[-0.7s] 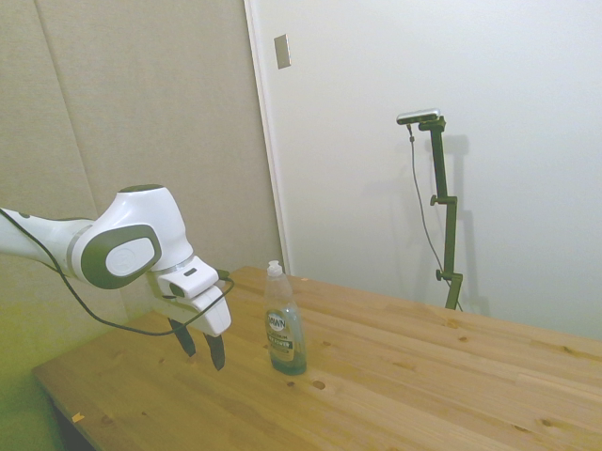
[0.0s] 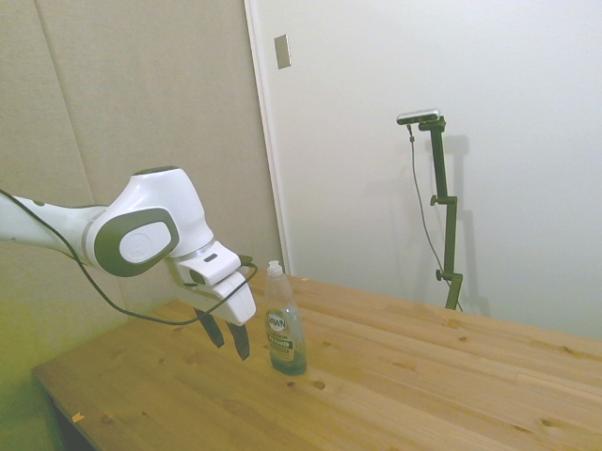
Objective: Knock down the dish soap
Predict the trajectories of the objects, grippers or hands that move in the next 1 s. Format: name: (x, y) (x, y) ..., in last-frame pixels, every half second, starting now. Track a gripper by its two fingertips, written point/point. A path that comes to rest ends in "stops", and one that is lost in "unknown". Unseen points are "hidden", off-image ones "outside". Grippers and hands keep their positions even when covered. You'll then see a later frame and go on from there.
gripper: (246, 353)/(221, 340) (263, 340)/(249, 332) (269, 325)/(266, 323)

